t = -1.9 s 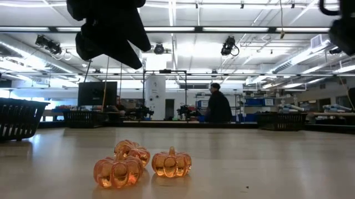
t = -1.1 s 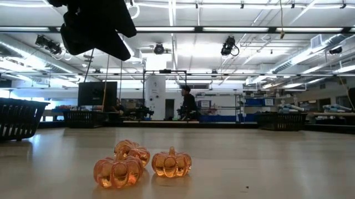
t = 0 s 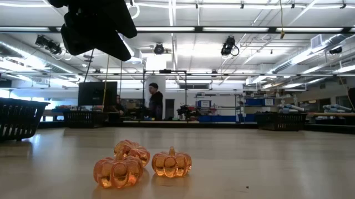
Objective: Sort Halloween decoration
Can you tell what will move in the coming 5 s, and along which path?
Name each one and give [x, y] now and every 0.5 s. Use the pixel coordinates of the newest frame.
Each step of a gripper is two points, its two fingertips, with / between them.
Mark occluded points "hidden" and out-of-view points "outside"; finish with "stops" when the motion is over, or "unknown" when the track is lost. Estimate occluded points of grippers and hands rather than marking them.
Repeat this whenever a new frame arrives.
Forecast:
orange translucent pumpkin: [171, 164] [171, 164] [171, 164] [171, 164] [171, 164] [171, 164] [172, 164] [174, 165] [175, 165] [197, 131] hidden
robot's left gripper: [127, 58]/[132, 36] [141, 52]/[148, 33] [147, 70]/[154, 63] [153, 83]/[161, 79] [145, 62]/[152, 54] [104, 20]/outside [94, 25]/outside [74, 69]/[58, 35] [75, 71]/[61, 39] [74, 70]/[61, 38] [107, 81]/[104, 59]
robot's right gripper: outside [350, 100]/[349, 100] [276, 95]/[278, 94] [271, 112]/[276, 111] [250, 92]/[258, 93] [215, 39]/[220, 58] [154, 34]/[158, 79] [180, 173]/[173, 162] [175, 182]/[172, 170] [187, 165]/[183, 160] [251, 88]/[250, 87]

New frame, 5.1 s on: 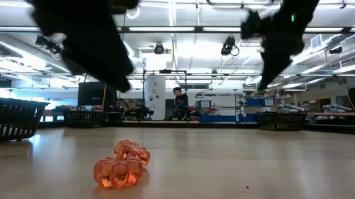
orange translucent pumpkin: [132, 154] [132, 154] [132, 154] [132, 154] [132, 154] [132, 154] [132, 154] [132, 154] [129, 154] hidden [151, 142]
orange translucent pumpkin: [118, 171] [118, 171] [118, 171] [118, 171] [118, 171] [118, 172] [118, 174] [124, 174] stops
robot's left gripper: [124, 87]/[124, 70] [175, 106]/[182, 98] [174, 111]/[182, 101] [146, 96]/[154, 79] [64, 48]/[53, 5] outside outside outside outside outside outside
robot's right gripper: [260, 90]/[260, 89] [278, 99]/[282, 97] [268, 107]/[279, 107] [240, 81]/[246, 90] [212, 15]/[205, 48] [106, 85]/[118, 112] [125, 156]/[134, 160] [136, 168]/[138, 165] [141, 174]/[136, 159] outside/[111, 188] [117, 187]/[118, 176]

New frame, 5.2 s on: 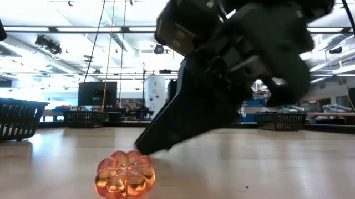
orange translucent pumpkin: [125, 175] [125, 175] [125, 175] [125, 175] [125, 175] [125, 175] [125, 175] hidden [156, 176] [187, 117] [239, 89]
robot's left gripper: outside [55, 81]/[49, 64] [150, 99]/[156, 93] [159, 106]/[166, 100] [149, 83]/[155, 73] [88, 51]/[80, 24] outside outside outside outside [71, 64]/[66, 43]
robot's right gripper: [136, 153]/[137, 150] [223, 100]/[223, 101] [262, 101]/[266, 100] [263, 108]/[274, 109] [238, 89]/[242, 97] [241, 45]/[232, 68] [155, 44]/[149, 89] outside outside [169, 94]/[167, 98] [232, 93]/[231, 93]

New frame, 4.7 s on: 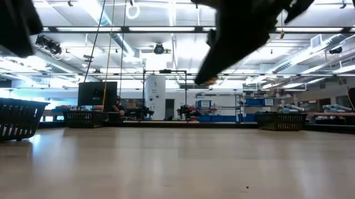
orange translucent pumpkin: [208, 78] [260, 96] hidden hidden hidden hidden hidden hidden hidden hidden hidden
robot's left gripper: [24, 54]/outside [103, 70]/[104, 56] [162, 92]/[172, 87] [137, 99]/[146, 95] [66, 92]/[70, 92] [147, 63]/[149, 57] outside [98, 5]/[98, 5] [95, 31]/[94, 31] [92, 42]/[92, 42] [91, 43]/[91, 43]
robot's right gripper: [197, 83]/[196, 84] [253, 100]/[253, 100] [265, 101]/[269, 100] [245, 96]/[252, 102] [222, 75]/[228, 83] [209, 39]/[210, 51] outside outside [273, 21]/[273, 21] [275, 46]/[275, 46] [273, 58]/[272, 58]

